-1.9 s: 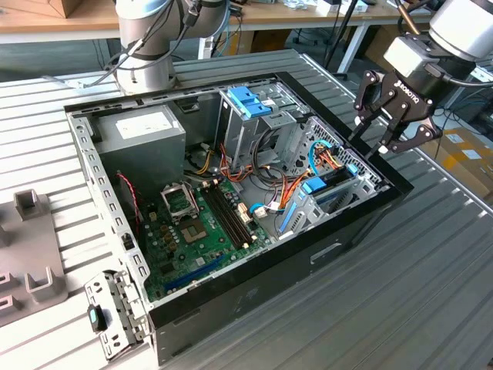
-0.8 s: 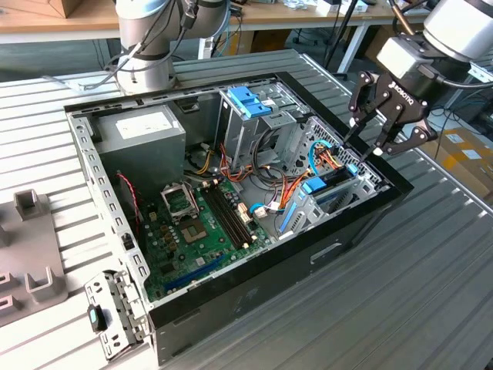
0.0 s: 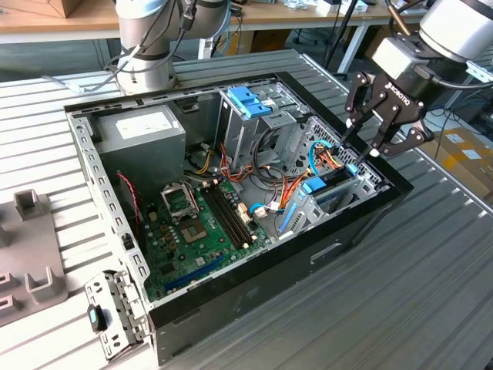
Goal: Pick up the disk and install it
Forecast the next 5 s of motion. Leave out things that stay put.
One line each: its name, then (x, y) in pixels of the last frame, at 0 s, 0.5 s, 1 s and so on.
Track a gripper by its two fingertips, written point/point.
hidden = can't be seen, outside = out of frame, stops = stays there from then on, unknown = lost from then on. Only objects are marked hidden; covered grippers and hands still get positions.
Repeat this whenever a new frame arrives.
gripper: (347, 140)/(362, 158) (345, 140)/(359, 159) (343, 141)/(358, 160) (342, 142)/(356, 160) (340, 142)/(354, 161) (337, 143)/(352, 162) (335, 144)/(350, 163) (332, 140)/(347, 159) (334, 142)/(349, 160) (333, 144)/(347, 162) (331, 147)/(345, 165)

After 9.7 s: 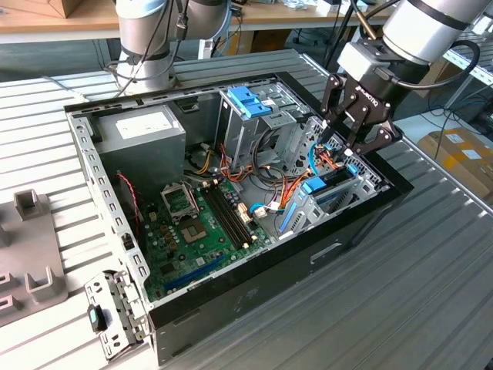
gripper: (325, 141)/(339, 159) (325, 141)/(339, 159) (330, 149)/(333, 152) (330, 149)/(333, 152) (330, 149)/(333, 152) (331, 149)/(333, 152) (330, 151)/(332, 154) (329, 153)/(331, 156) (328, 155)/(330, 157) (328, 157)/(330, 160) (327, 159)/(329, 162)

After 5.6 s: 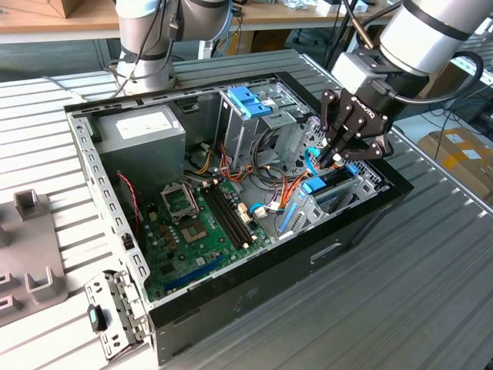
blue SATA cable: (312, 159) (312, 159) (312, 160) (313, 162) (314, 163) (315, 165) stops
gripper: (325, 161)/(328, 164) (325, 163)/(328, 166) (326, 166)/(328, 169) (327, 169)/(329, 172) (328, 172)/(330, 175) (330, 175)/(332, 179) (331, 178)/(334, 181) (332, 181)/(335, 184) (334, 184)/(336, 187) (334, 185)/(337, 189) (334, 182)/(337, 185)

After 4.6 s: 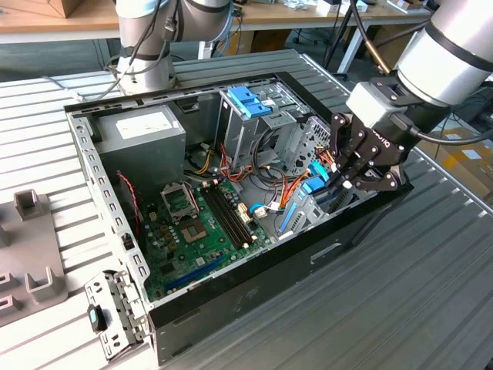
gripper: (334, 185)/(337, 188) (334, 181)/(337, 184) (334, 177)/(337, 181) (333, 177)/(335, 180) (332, 177)/(335, 180) (332, 177)/(334, 180) (331, 178)/(333, 181) (331, 178)/(333, 181) (331, 177)/(333, 180) stops

